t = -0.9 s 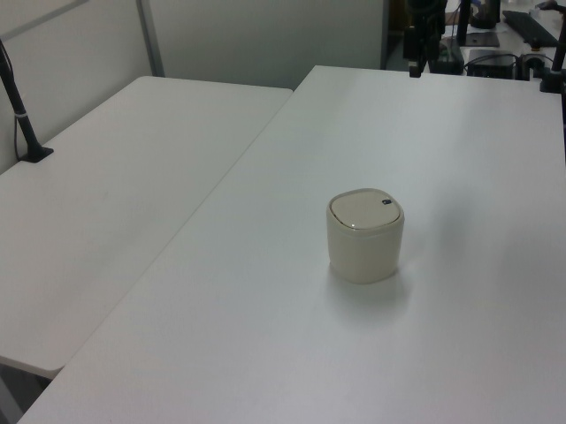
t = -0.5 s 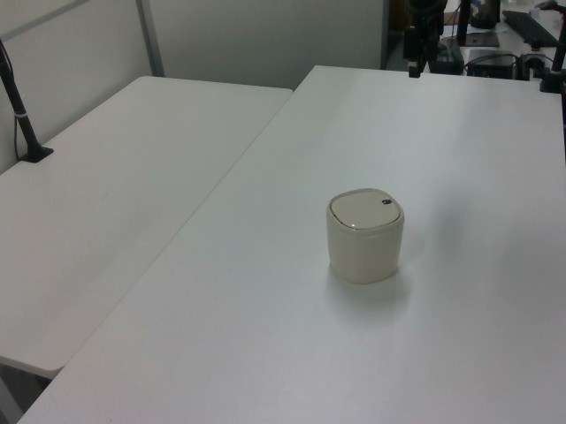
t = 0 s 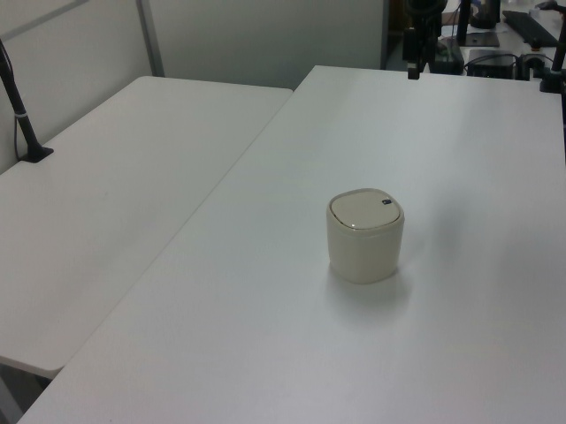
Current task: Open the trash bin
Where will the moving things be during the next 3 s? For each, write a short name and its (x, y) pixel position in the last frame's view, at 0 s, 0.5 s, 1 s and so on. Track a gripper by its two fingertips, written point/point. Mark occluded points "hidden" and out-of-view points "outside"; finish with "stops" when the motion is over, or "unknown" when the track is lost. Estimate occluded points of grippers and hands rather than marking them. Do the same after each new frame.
cream trash bin lid: (365, 209) (365, 209) (365, 209) (365, 209) (364, 210) (341, 193) (345, 192)
gripper: (429, 64)/(414, 80) (398, 106)/(395, 111) (385, 154)/(385, 154) (379, 199)/(379, 199) (379, 206)/(379, 206) (391, 149)/(391, 149) (416, 83)/(414, 94)

